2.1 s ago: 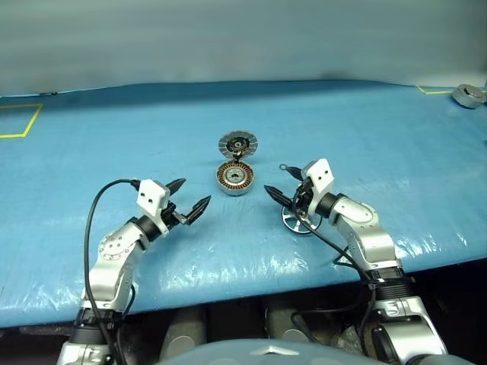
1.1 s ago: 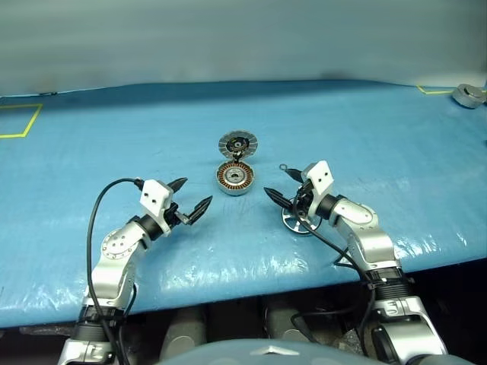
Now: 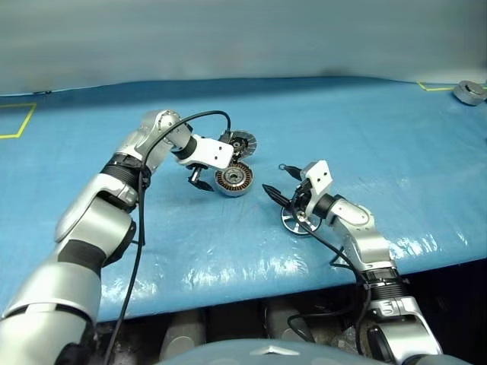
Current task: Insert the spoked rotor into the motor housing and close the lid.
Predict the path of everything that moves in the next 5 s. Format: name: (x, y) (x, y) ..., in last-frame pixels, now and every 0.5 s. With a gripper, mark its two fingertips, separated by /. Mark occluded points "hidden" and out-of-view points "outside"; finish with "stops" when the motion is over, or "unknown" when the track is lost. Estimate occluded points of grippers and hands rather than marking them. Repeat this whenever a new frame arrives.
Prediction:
round motor housing with copper coils: (235, 178) (235, 178) (235, 178) (235, 178) (235, 178) (235, 178) (235, 178) (235, 186) (234, 197) (229, 212) (223, 215)
round metal motor lid: (238, 144) (238, 144) (238, 144) (238, 144) (238, 144) (238, 144) (238, 144) (241, 152) (242, 160) (236, 173) (226, 177)
left gripper: (235, 161)/(215, 191) (239, 163)/(215, 190) (238, 163)/(209, 188) (243, 165)/(210, 189) (250, 169)/(217, 192) (249, 173)/(214, 195) (250, 178)/(215, 199) (250, 183)/(218, 203) (250, 191)/(222, 210) (246, 204)/(220, 228) (240, 207)/(210, 234)
right gripper: (263, 184)/(283, 167) (261, 186)/(285, 171) (263, 188)/(286, 170) (267, 191)/(290, 172) (268, 193)/(291, 173) (269, 192)/(292, 173) (269, 192)/(292, 173) (271, 187)/(294, 168) (271, 182)/(295, 163) (268, 179)/(292, 160) (267, 179)/(290, 159)

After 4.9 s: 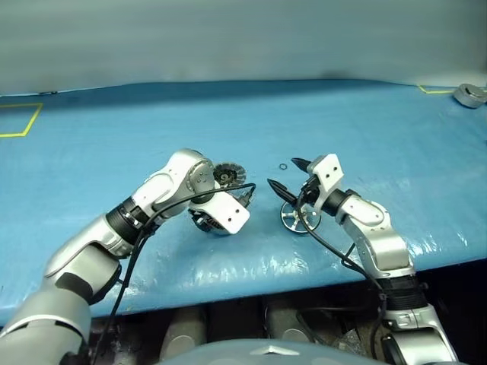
round motor housing with copper coils: (221, 215) (228, 215) stops
small dark ring washer: (283, 167) (283, 167) (283, 167) (283, 167) hidden hidden (263, 176) (237, 201) (227, 209) (228, 212) (231, 212)
left gripper: (237, 207)/(209, 232) (249, 208)/(212, 243) (248, 200)/(232, 239) (222, 156)/(243, 190) (200, 189)/(221, 216) (191, 197)/(213, 222) (191, 203)/(212, 229) (193, 210)/(212, 238) (191, 216)/(209, 244) stops
right gripper: (267, 179)/(291, 159) (266, 179)/(289, 159) (269, 179)/(291, 161) (269, 172)/(294, 157) (269, 171)/(288, 157) (275, 169)/(284, 162) (262, 177)/(269, 171) (233, 205)/(238, 197) (224, 213)/(229, 204) (223, 216)/(230, 204) (219, 221)/(231, 197)

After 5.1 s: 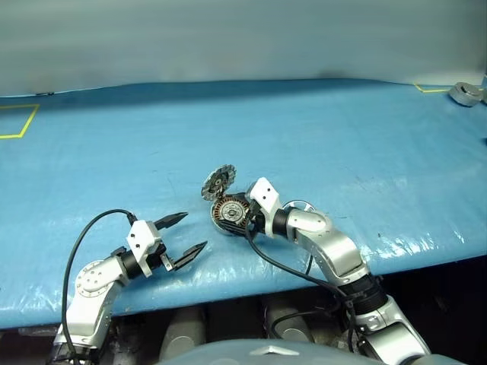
round metal motor lid: (218, 182) (218, 182) (218, 182) (221, 184) (226, 183) (229, 182) stops
right gripper: (218, 222)/(231, 195) (228, 205)/(231, 202) (237, 205)/(240, 202) (237, 222)/(238, 219) (233, 220)/(236, 217) (231, 215)/(233, 212) (229, 210)/(231, 207) (228, 211)/(231, 208) stops

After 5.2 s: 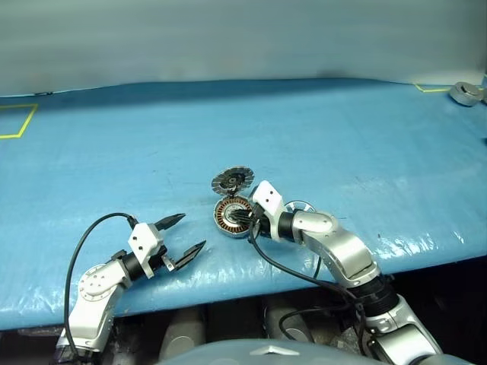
spoked metal rotor: (299, 219) (299, 219) (299, 219) (299, 220) (300, 221) (301, 221) (304, 221) (296, 221) (278, 214) (260, 208) (245, 205)
right gripper: (229, 215)/(231, 212) (232, 210)/(235, 207) (239, 202)/(241, 199) (270, 204)/(275, 194) (299, 217)/(307, 199) (303, 230)/(309, 211) (306, 232)/(312, 215) (295, 232)/(302, 214) (277, 226)/(285, 208) (260, 220)/(268, 201) (245, 217)/(253, 198)

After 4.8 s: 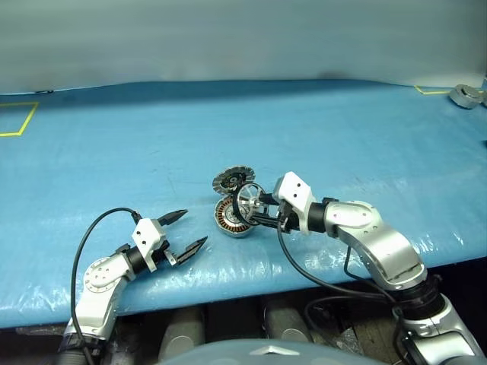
spoked metal rotor: (250, 204) (242, 206) (239, 208) (241, 210) (241, 209) (239, 212) (236, 214) stops
right gripper: (249, 217)/(258, 198) (243, 218)/(251, 200) (241, 220)/(247, 202) (242, 222)/(248, 204) (243, 221)/(249, 203) (239, 219)/(246, 200) (234, 216)/(243, 197) (232, 210)/(233, 207) (239, 207)/(241, 204) (266, 184)/(268, 181) (244, 160)/(246, 157)

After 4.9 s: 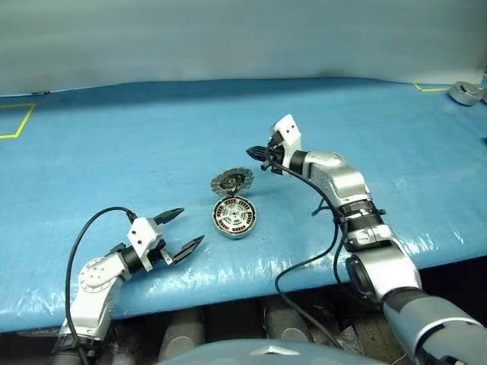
round metal motor lid: (232, 182) (236, 207) (233, 214) stops
left gripper: (184, 208)/(205, 235) (182, 211)/(202, 236) (183, 210)/(203, 235) (184, 210)/(204, 235) (184, 211)/(204, 236) (183, 211)/(203, 236) (183, 213)/(203, 238) (183, 214)/(204, 238) (192, 214)/(207, 231) (205, 214)/(212, 223) (217, 214)/(218, 217)
right gripper: (246, 151)/(248, 149) (236, 194)/(237, 191) (230, 211)/(235, 202) (226, 210)/(237, 192) (221, 221)/(234, 198) stops

